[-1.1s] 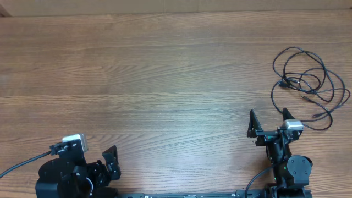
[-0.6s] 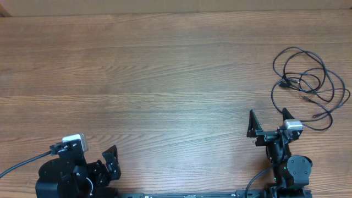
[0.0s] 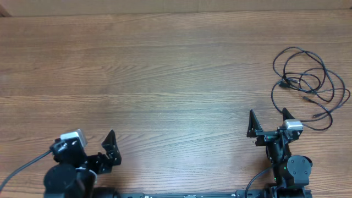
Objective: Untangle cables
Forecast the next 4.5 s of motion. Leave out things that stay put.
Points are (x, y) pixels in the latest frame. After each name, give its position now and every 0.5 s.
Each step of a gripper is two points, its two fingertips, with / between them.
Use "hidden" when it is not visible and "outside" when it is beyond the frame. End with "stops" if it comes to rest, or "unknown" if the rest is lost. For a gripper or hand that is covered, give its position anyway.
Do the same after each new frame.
robot's left gripper: (80, 137)/(112, 131) (90, 117)/(120, 116) (92, 111)/(123, 112) (95, 114)/(125, 117) stops

